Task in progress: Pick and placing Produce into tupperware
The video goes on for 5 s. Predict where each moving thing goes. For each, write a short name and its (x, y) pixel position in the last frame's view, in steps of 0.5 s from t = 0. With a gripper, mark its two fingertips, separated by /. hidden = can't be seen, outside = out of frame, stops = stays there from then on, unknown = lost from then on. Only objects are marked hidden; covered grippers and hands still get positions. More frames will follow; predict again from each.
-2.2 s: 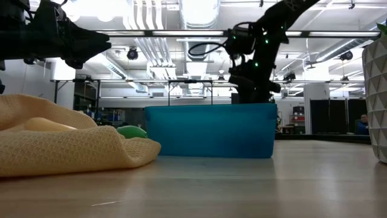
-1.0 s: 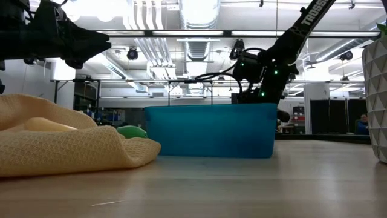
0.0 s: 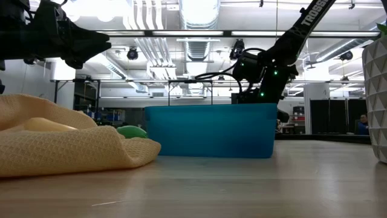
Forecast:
small pink produce piece: hidden hidden hidden (213, 84) (216, 76) (233, 92) (244, 103) hidden hidden hidden hidden
robot's right gripper: (248, 141)/(253, 141) (247, 141)/(251, 141) (225, 119)/(228, 121) (205, 77)/(207, 81) (216, 75)/(218, 80) (236, 100)/(237, 103) (250, 110)/(251, 113) (251, 109)/(251, 114) (236, 103)/(238, 106) (200, 80)/(204, 85) (205, 93)/(219, 100)

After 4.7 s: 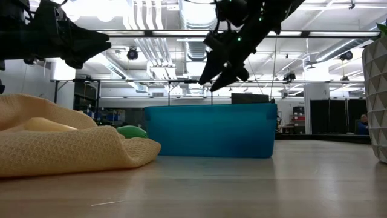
robot's right gripper: (201, 84)/(212, 90) (205, 109)/(219, 113) (214, 129)/(231, 131) (217, 144)/(234, 144) (221, 144)/(232, 143) (226, 144)/(231, 144) (226, 144)/(228, 144) (216, 118)/(217, 118) (214, 93)/(215, 94) (231, 107)/(231, 108) (240, 118)/(241, 119)

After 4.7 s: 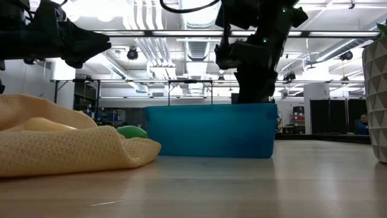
robot's left gripper: (109, 46)/(107, 40) (109, 46)/(107, 40) (109, 46)/(107, 40) (109, 46)/(107, 40) (109, 46)/(108, 41) (109, 47)/(108, 43) (110, 50)/(110, 46) (111, 53)/(111, 49) stops
robot's right gripper: (240, 118)/(241, 118) (240, 118)/(241, 119) (223, 109)/(225, 110) (203, 77)/(205, 77) (210, 75)/(213, 78) (216, 106)/(215, 107) (214, 119)/(210, 120) (213, 130)/(209, 130) (216, 136)/(213, 135) (219, 141)/(214, 139) (217, 140)/(214, 139)

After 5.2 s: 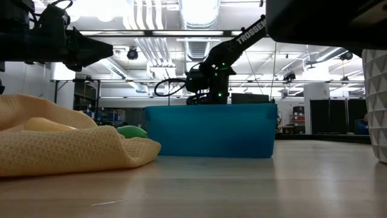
light green toy vegetable: hidden hidden hidden hidden hidden (202, 57) (182, 48) (147, 33) (113, 29) (144, 61) (181, 74)
robot's right gripper: (217, 140)/(215, 139) (219, 137)/(216, 136) (215, 122)/(213, 122) (205, 100)/(203, 103) (206, 74)/(202, 80) (214, 63)/(208, 73) (202, 55)/(195, 66) (141, 36)/(138, 46) (103, 26)/(105, 34) (124, 62)/(126, 70) (182, 76)/(183, 84)

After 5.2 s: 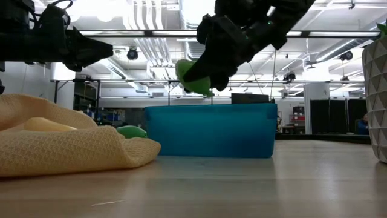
light green toy vegetable: (193, 78) (207, 93) hidden hidden hidden hidden hidden hidden hidden hidden hidden
robot's left gripper: (111, 53)/(111, 49) (111, 54)/(111, 50) (111, 54)/(111, 50) (111, 54)/(111, 50) (111, 54)/(111, 50) (111, 54)/(111, 50) (111, 54)/(111, 50) (111, 54)/(111, 50) (112, 55)/(112, 51) (115, 42)/(116, 36) (130, 59)/(137, 56)
robot's right gripper: (186, 81)/(187, 90) (204, 105)/(207, 112) (216, 114)/(219, 120) (215, 113)/(219, 120) (188, 90)/(194, 97) (175, 64)/(184, 65) (180, 75)/(188, 77) (189, 22)/(189, 22) (245, 33)/(245, 33) (247, 26)/(247, 26) (241, 28)/(241, 28)

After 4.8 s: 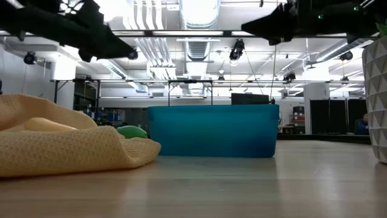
dark green toy vegetable: (131, 134) (131, 134) (131, 134) (131, 134) (131, 134) (131, 134) (131, 134) (131, 134) (135, 130) (152, 114) (169, 98)
robot's left gripper: (125, 49)/(129, 44) (129, 69)/(132, 73) (129, 97)/(128, 99) (135, 115)/(129, 119) (141, 125)/(133, 132) (141, 130)/(133, 137) (139, 136)/(131, 143) (138, 137)/(132, 142) (138, 136)/(133, 141) (146, 128)/(143, 131) (169, 101)/(169, 100)

